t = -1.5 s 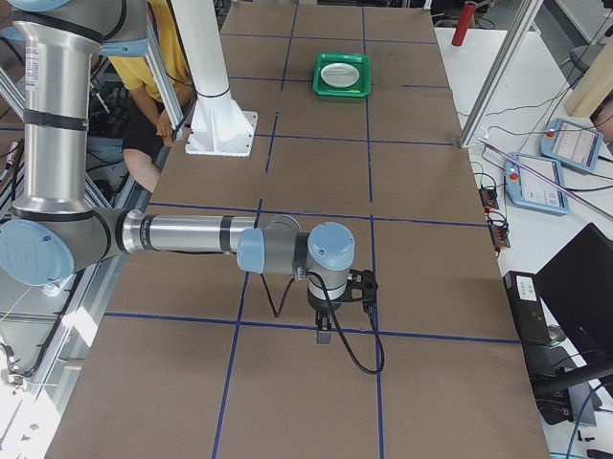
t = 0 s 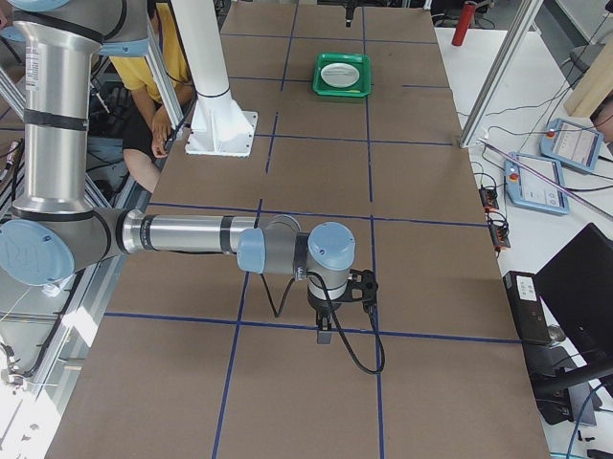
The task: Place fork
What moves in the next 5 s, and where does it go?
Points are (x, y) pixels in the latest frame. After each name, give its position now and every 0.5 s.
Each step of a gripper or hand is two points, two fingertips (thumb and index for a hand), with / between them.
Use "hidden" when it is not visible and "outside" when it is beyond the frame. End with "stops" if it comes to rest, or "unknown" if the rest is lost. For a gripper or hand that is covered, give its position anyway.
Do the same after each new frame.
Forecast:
pale plastic fork: (340, 74) (340, 74) (340, 74) (340, 74) (340, 73) (340, 71) (341, 62) stops
right gripper: (348, 28)/(348, 25) (346, 45)/(346, 42) (345, 62)/(345, 59) (344, 75)/(344, 73) (344, 74)/(344, 72) (344, 72)/(344, 70) (345, 63)/(345, 61) (346, 60)/(346, 58) (346, 61)/(346, 58) (351, 44)/(351, 41) (356, 27)/(356, 24)
hand on the left: (166, 145)/(164, 156) (166, 146)/(164, 156) (166, 147)/(164, 157) (166, 147)/(164, 157) (165, 147)/(163, 156) (165, 147)/(163, 156) (166, 147)/(165, 156) (168, 146)/(166, 156) (169, 145)/(167, 155) (160, 139)/(159, 149) (152, 134)/(151, 142)
hand on the right: (156, 129)/(161, 140) (154, 128)/(160, 139) (152, 128)/(158, 138) (151, 127)/(157, 137) (152, 126)/(157, 136) (152, 125)/(157, 135) (152, 126)/(157, 136) (152, 127)/(157, 138) (152, 128)/(157, 139) (146, 117)/(150, 127) (141, 106)/(143, 115)

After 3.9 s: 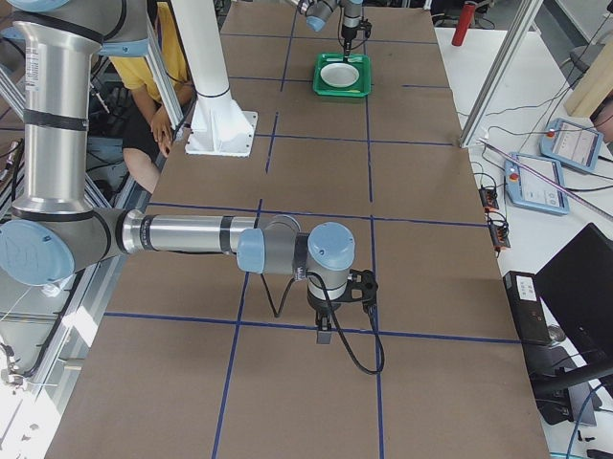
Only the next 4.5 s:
right gripper: (346, 63)/(346, 60) (351, 46)/(351, 43) (355, 29)/(355, 26) (359, 15)/(359, 12) outside outside outside outside outside outside
hand on the left: (170, 145)/(168, 156) (161, 140)/(160, 149) (153, 134)/(152, 143) (145, 130)/(145, 137) stops
hand on the right: (152, 129)/(158, 141) (147, 118)/(151, 129) (141, 107)/(144, 117) (137, 98)/(138, 106) (137, 94)/(138, 102) (137, 92)/(138, 100) (138, 93)/(139, 100) (138, 94)/(140, 101) (140, 95)/(142, 103) (146, 98)/(148, 106)

